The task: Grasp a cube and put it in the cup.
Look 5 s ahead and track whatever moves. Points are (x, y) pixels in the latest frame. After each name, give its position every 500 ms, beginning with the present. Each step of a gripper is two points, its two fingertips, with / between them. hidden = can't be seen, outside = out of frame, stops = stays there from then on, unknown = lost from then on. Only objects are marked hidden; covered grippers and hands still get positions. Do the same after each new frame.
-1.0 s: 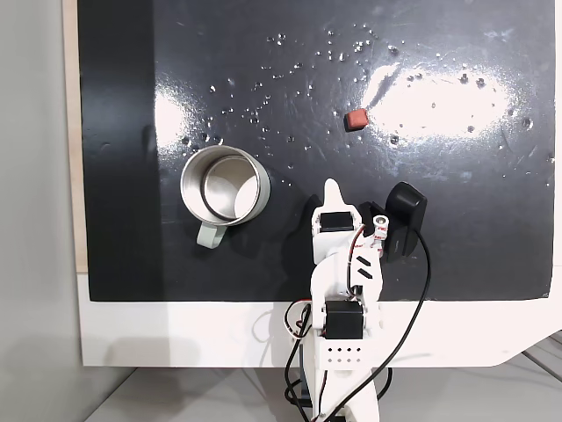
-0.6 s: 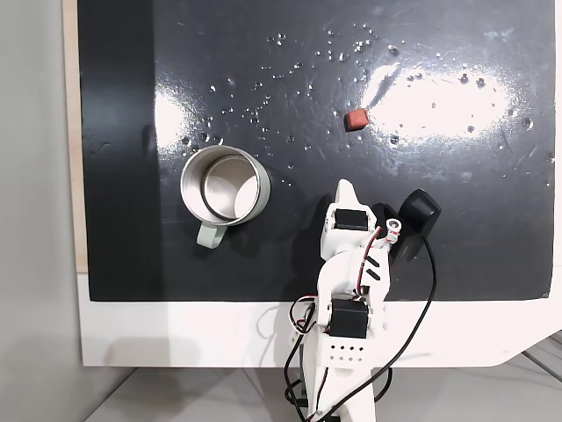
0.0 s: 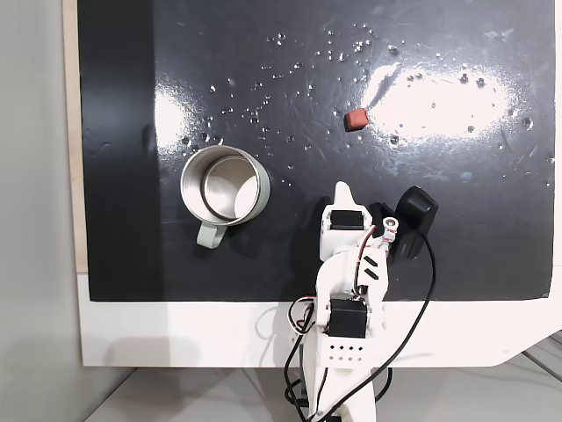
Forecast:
gripper: (348, 187)/(348, 187) (352, 160)/(352, 160) (365, 123)/(365, 123) (362, 134)/(362, 133) (366, 129)/(364, 98) (361, 143)/(360, 113) (361, 142)/(360, 119) (361, 138)/(361, 131) (356, 133)/(356, 126) (353, 140)/(353, 133) (293, 159)/(290, 152)

